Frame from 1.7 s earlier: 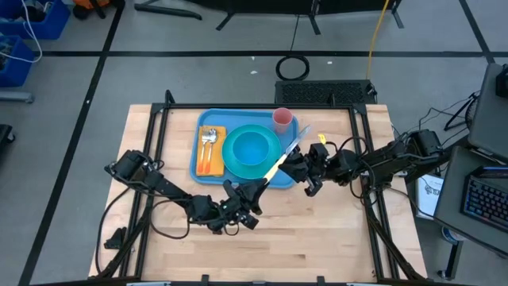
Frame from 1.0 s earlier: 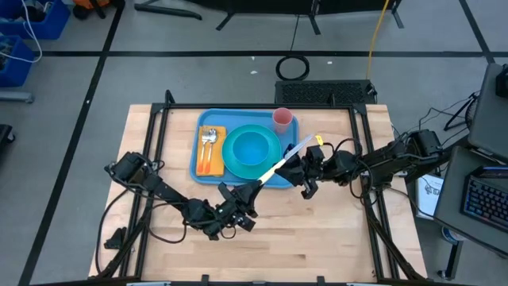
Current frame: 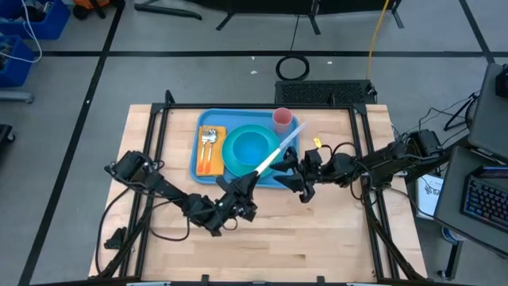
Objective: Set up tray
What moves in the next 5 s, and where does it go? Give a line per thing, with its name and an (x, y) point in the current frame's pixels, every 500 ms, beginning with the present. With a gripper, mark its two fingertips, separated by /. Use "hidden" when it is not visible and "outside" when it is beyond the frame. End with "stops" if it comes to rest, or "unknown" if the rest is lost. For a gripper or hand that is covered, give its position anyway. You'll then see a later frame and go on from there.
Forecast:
knife with yellow handle: (279, 149) (265, 142) (251, 134) (232, 124) (209, 112) (203, 116) (209, 125) (211, 131) (212, 136) (214, 140) (215, 143)
robot's left gripper: (257, 171)/(258, 172) (254, 159)/(256, 160) (232, 154)/(234, 155) (222, 145)/(223, 146) (196, 125)/(198, 126) (197, 134)/(199, 135) (203, 144)/(205, 146) (205, 149)/(207, 150) (206, 154)/(208, 155) (207, 159)/(208, 159) (209, 161)/(210, 162)
robot's right gripper: (274, 175)/(270, 165) (274, 188)/(270, 178) (274, 197)/(269, 186) (272, 198)/(269, 188) (269, 187)/(267, 177) (265, 174)/(264, 165) (265, 174)/(264, 165) (264, 174)/(263, 165) (262, 167)/(263, 157) (270, 149)/(272, 140) (286, 131)/(291, 124)

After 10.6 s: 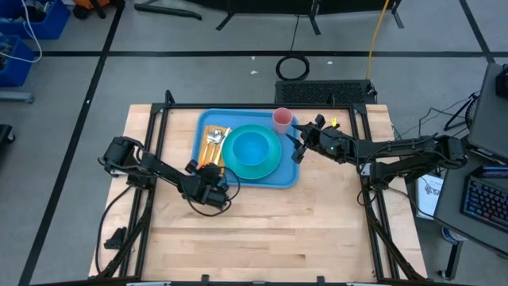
robot's left gripper: (212, 166)/(216, 169) (213, 166)/(217, 169) (214, 164)/(219, 167) (203, 163)/(208, 166) (195, 169)/(198, 173) (188, 172)/(191, 178) (189, 178)/(192, 184) (215, 204)/(216, 212) (234, 208)/(232, 216) (215, 193)/(211, 200) (199, 189)/(196, 196)
robot's right gripper: (286, 132)/(291, 124) (286, 132)/(291, 124) (286, 132)/(291, 124) (286, 132)/(291, 124) (286, 132)/(291, 124) (286, 132)/(291, 124) (286, 132)/(291, 124) (275, 163)/(276, 154) (298, 175)/(300, 164) (318, 172)/(319, 161) (321, 175)/(322, 166)

